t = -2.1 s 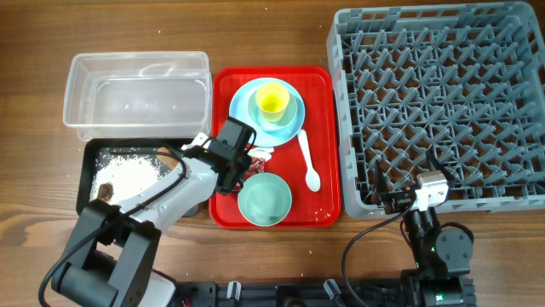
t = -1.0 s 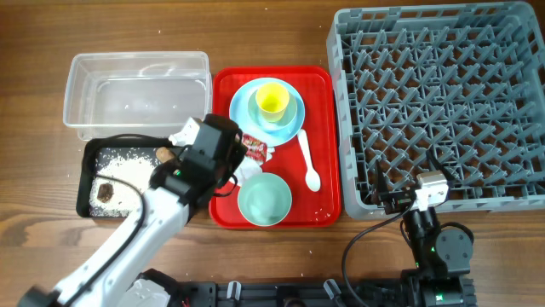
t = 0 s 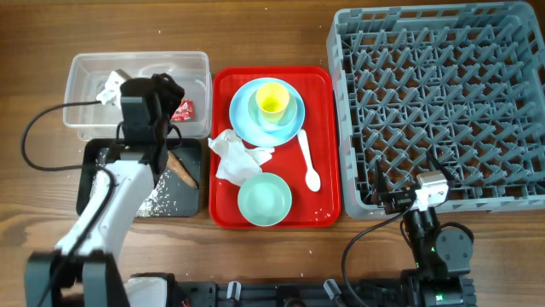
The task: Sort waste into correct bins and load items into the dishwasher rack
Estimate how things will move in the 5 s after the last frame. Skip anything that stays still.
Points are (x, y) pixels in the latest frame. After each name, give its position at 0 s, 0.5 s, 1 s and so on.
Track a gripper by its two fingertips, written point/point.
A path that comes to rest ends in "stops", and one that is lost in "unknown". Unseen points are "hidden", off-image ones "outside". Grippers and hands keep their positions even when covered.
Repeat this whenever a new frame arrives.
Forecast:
crumpled white napkin: (240, 158) (240, 158) (240, 158) (241, 158) (242, 158) (244, 159) (235, 147) (184, 102) (165, 102) stops
robot's left gripper: (152, 100)/(168, 77) (202, 152)/(223, 136) (235, 165)/(255, 155) (232, 166)/(251, 156) (234, 163)/(249, 155) (240, 161)/(240, 160) (247, 142)/(247, 142) (169, 94)/(169, 93) (155, 103)/(167, 86) (199, 131)/(213, 112) (237, 190)/(238, 190)

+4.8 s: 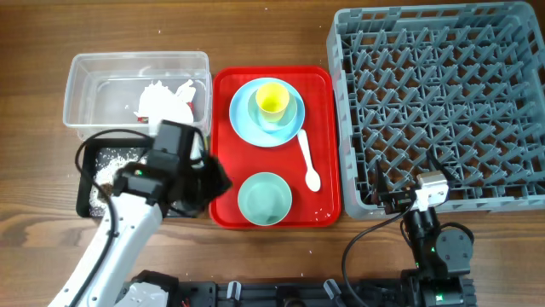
green bowl: (265, 199) (265, 199) (265, 199) (265, 199) (265, 199) (265, 199) (265, 199) (264, 199) (265, 194) (268, 185) (268, 180)
robot's left gripper: (227, 184)/(230, 182) (236, 184)/(239, 184) (237, 183)/(238, 183) (237, 184)/(237, 184) (232, 191)/(241, 190) (236, 195)/(243, 194) (237, 197)/(243, 197) (236, 202)/(241, 201) (241, 199)/(241, 199) (243, 187)/(243, 187) (242, 186)/(242, 186)
robot's right gripper: (378, 161)/(426, 152) (378, 161)/(426, 152) (370, 166)/(401, 165) (384, 151)/(418, 167) (370, 152)/(402, 168) (362, 158)/(396, 177) (362, 163)/(397, 182) (364, 166)/(399, 185) (362, 169)/(399, 184) (370, 171)/(387, 174) (305, 177)/(321, 174)

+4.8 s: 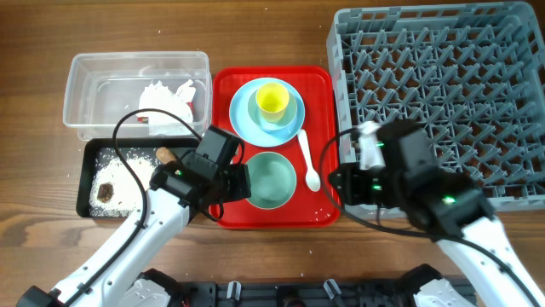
robot's left gripper: (243, 186)/(243, 186) (242, 186)/(242, 186) (242, 186)/(242, 186) (244, 186)/(244, 186) (245, 186)/(245, 186) (245, 186)/(245, 186) (241, 188)/(254, 186) (170, 187)/(199, 172) (162, 190)/(200, 170) stops
robot's right gripper: (331, 176)/(346, 174) (289, 178)/(306, 175) (290, 177)/(304, 174) (292, 175)/(300, 173) (295, 174)/(297, 174) (280, 165)/(300, 160) (282, 171)/(302, 166) (233, 191)/(253, 181) (235, 197)/(248, 191) (253, 190)/(264, 186) (259, 190)/(262, 189)

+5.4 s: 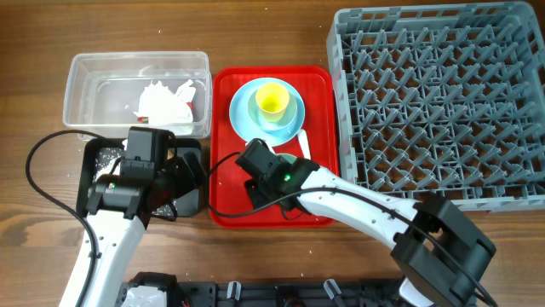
green bowl: (277, 178) (285, 143) (346, 64) (361, 59) (365, 67) (370, 74) stops
robot's right gripper: (259, 189)/(260, 189) (256, 154)/(256, 154) (358, 57)/(358, 57) (366, 58)/(366, 58) (368, 56)/(369, 57) (409, 55)/(405, 62) (423, 50)/(415, 63) (380, 57)/(396, 72) (266, 118)/(305, 104) (253, 125)/(289, 112) (240, 126)/(251, 120)

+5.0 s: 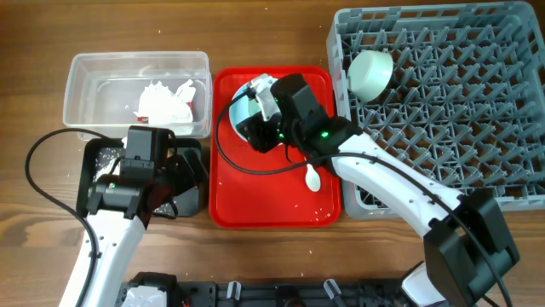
yellow cup: hidden (272, 101) hidden hidden hidden (325, 98) (362, 82) (398, 67) (401, 57) stops
robot's right gripper: (240, 126)/(251, 120) (245, 109)/(268, 98) (251, 114)/(265, 101) (260, 116)/(263, 112) (266, 110)/(266, 109) (335, 104)/(335, 104) (412, 59)/(412, 59) (413, 62)/(412, 62) (411, 66)/(409, 69) (412, 67)/(410, 71) (427, 88)/(428, 92)

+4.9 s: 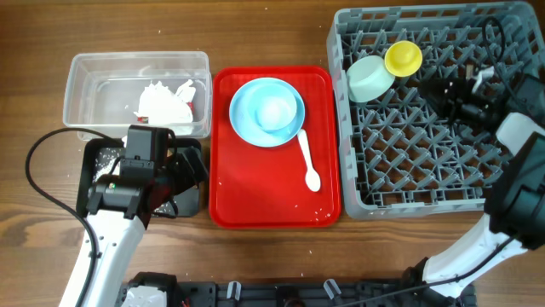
yellow cup: (403, 59) (403, 59) (404, 60) (406, 59) (408, 58) (406, 55) (406, 54) (417, 51) (427, 50) stops
robot's right gripper: (421, 85)/(420, 90) (410, 62)/(420, 61) (424, 83)/(431, 83) (410, 72)/(410, 72) (428, 85)/(429, 85) (419, 34)/(419, 34) (403, 43)/(403, 43) (411, 62)/(412, 62) (445, 55)/(445, 55) (448, 36)/(448, 37) (449, 46)/(449, 47)

